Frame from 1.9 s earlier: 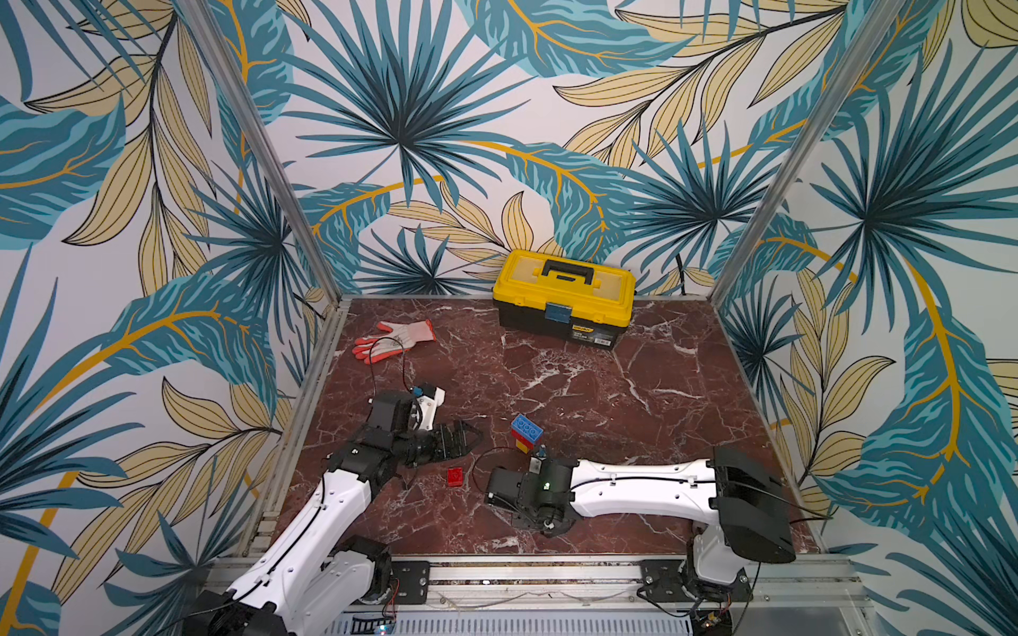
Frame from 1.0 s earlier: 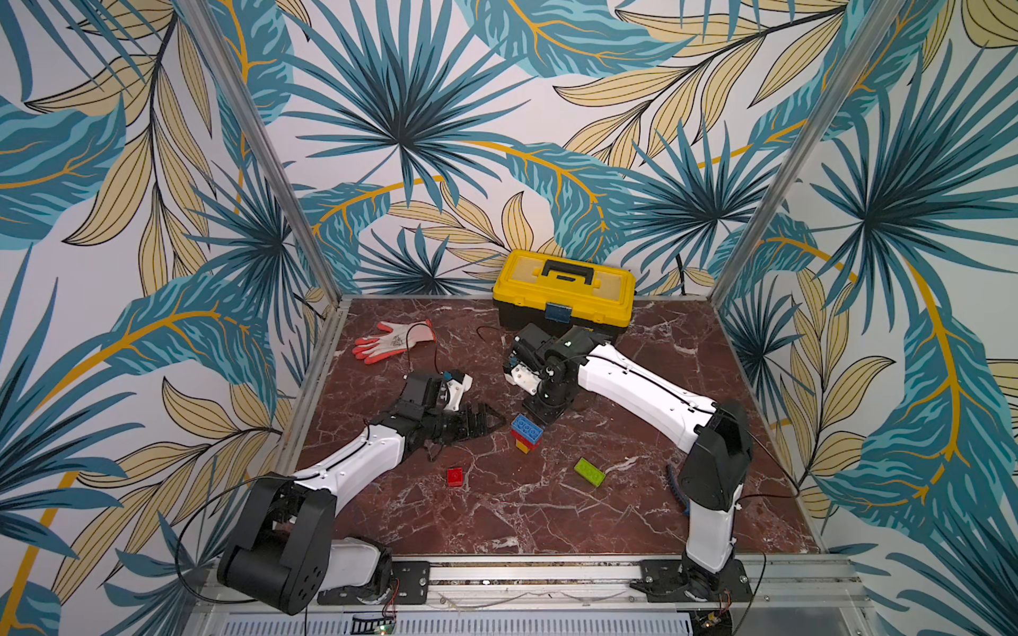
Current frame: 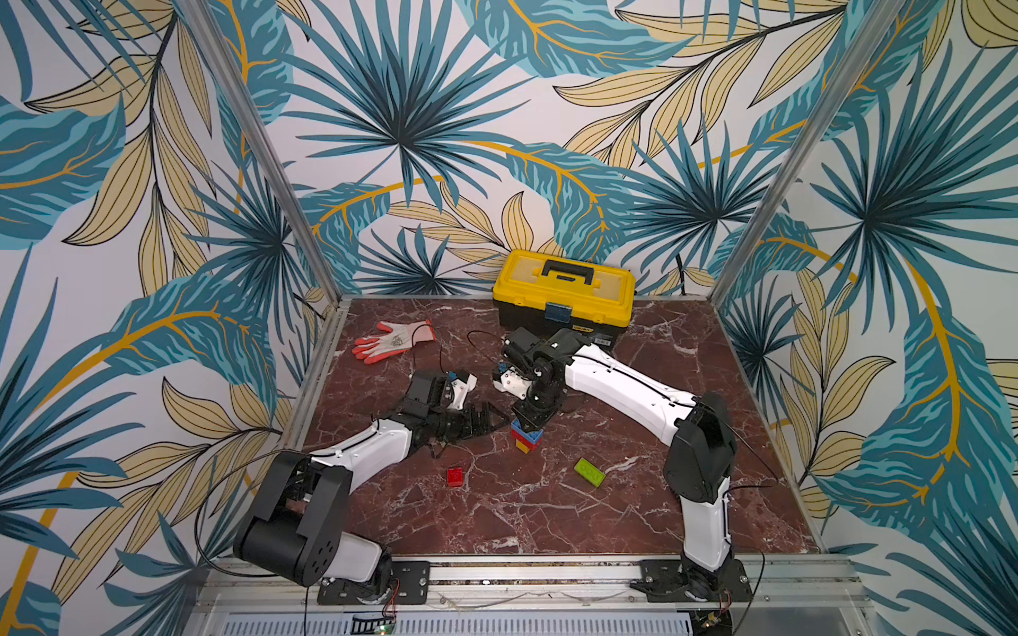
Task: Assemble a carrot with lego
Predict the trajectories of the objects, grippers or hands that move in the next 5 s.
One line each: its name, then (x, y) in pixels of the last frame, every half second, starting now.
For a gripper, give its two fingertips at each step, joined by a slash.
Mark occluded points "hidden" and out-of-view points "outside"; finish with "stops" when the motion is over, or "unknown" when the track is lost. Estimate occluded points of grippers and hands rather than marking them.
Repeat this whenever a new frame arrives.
robot's right gripper: (525, 430)/(533, 421) (523, 429)/(531, 420) (524, 431)/(532, 423) (525, 431)/(533, 423) (522, 434)/(532, 425) (523, 434)/(531, 424) (522, 434)/(527, 423) (522, 435)/(527, 422) (517, 440)/(529, 412) (572, 438)/(597, 402) (594, 476)/(614, 444)

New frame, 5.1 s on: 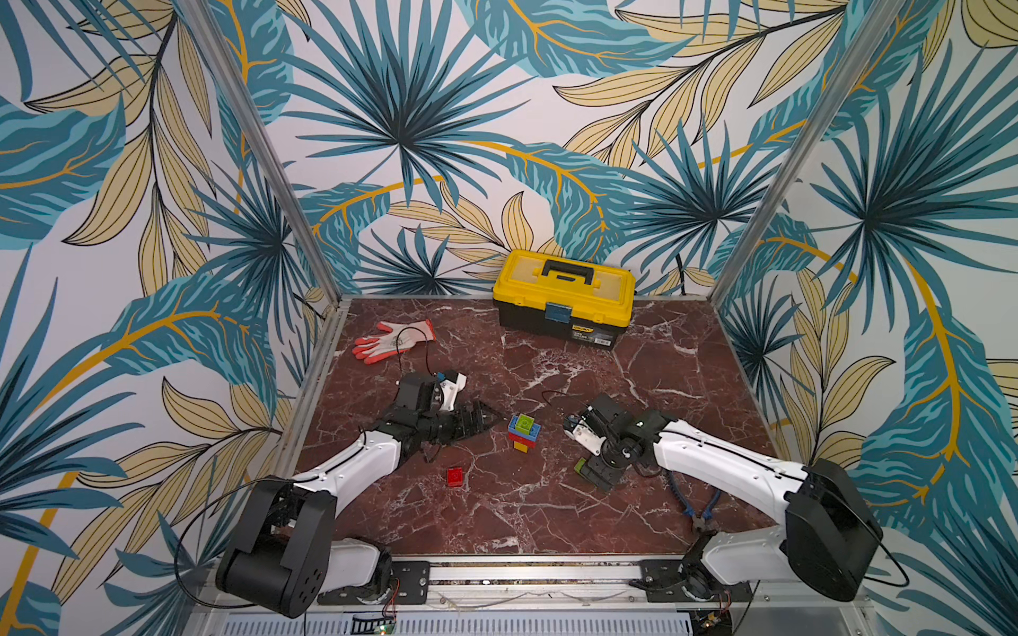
long lime green lego brick: (590, 472) (590, 472) (590, 472) hidden hidden hidden hidden (525, 421) stops
robot's right gripper: (591, 477)/(610, 448) (582, 480)/(597, 456) (581, 480)/(595, 460) (588, 478)/(595, 468) (571, 424)/(579, 415) (529, 415)/(535, 405) (524, 424)/(530, 413) stops

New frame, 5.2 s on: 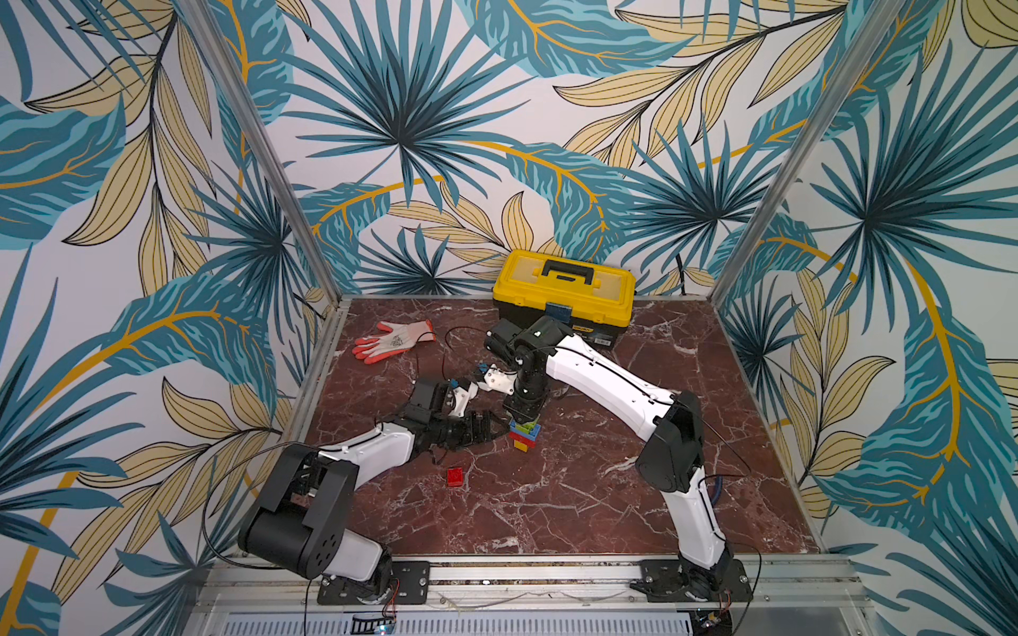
robot's left gripper: (484, 436)/(508, 429) (484, 437)/(508, 429) (484, 436)/(509, 428) (484, 436)/(509, 428) (484, 436)/(509, 428) (485, 435)/(509, 427) (459, 418)/(489, 406) (414, 437)/(452, 418) (432, 442)/(458, 430) (437, 442)/(457, 434) (441, 440)/(453, 435)
robot's right gripper: (520, 421)/(525, 411) (522, 427)/(527, 416) (524, 427)/(529, 417) (522, 428)/(527, 418) (521, 428)/(527, 416) (517, 429)/(527, 411) (514, 411)/(536, 376) (548, 400)/(583, 377) (568, 398)/(606, 384) (571, 399)/(607, 388) (567, 405)/(599, 402)

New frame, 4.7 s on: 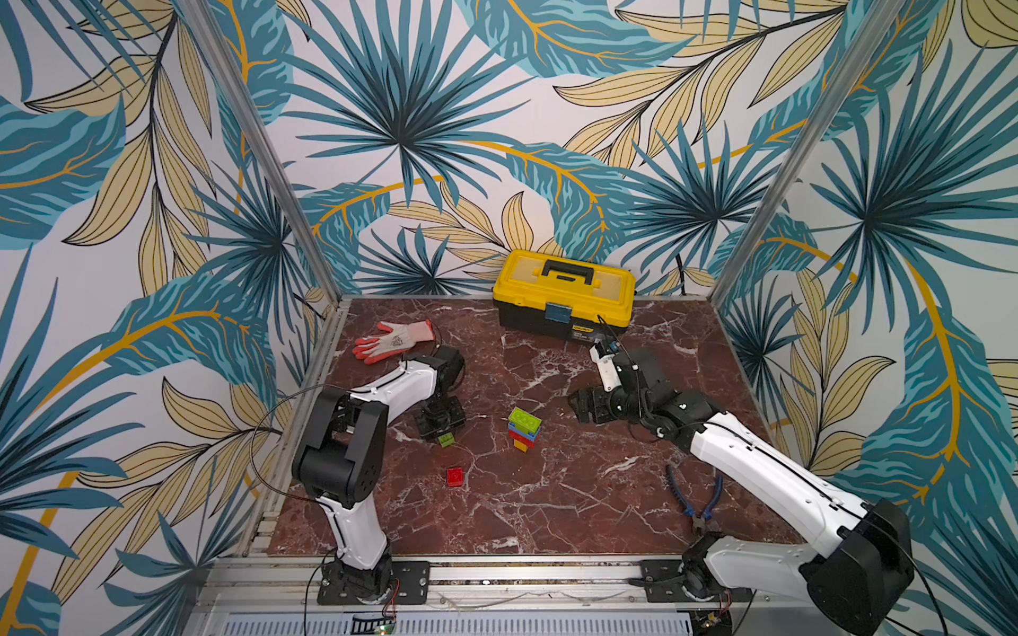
small lime green lego brick: (445, 437) (445, 437) (463, 405) (482, 407) (506, 411) stops
robot's left gripper: (439, 441)/(455, 434) (442, 439)/(453, 436) (460, 403)/(472, 404) (488, 405)/(499, 409) (504, 409)/(515, 414) stops
robot's right gripper: (569, 400)/(603, 390) (559, 405)/(587, 410) (534, 420)/(557, 437) (532, 416)/(550, 435) (529, 416)/(545, 435) stops

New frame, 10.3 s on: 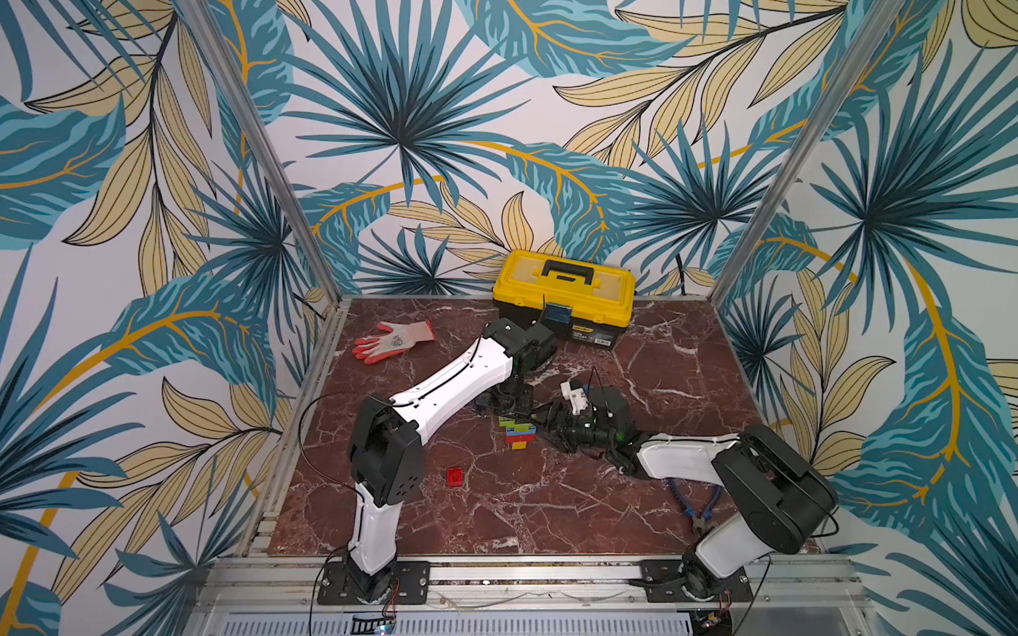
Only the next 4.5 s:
robot's left gripper: (488, 417)/(518, 424) (490, 419)/(521, 425) (489, 422)/(520, 428) (485, 418)/(519, 424) (478, 406)/(516, 411) (420, 413)/(462, 410) (411, 451)/(444, 431) (366, 435)/(382, 403) (369, 427)/(382, 396) (370, 426)/(382, 395)
robot's right gripper: (524, 418)/(535, 432) (523, 419)/(536, 434) (523, 420)/(537, 436) (520, 419)/(535, 435) (521, 419)/(538, 436) (532, 410)/(553, 424) (466, 464)/(505, 446) (435, 472)/(467, 461) (446, 475)/(471, 469) (443, 476)/(464, 472)

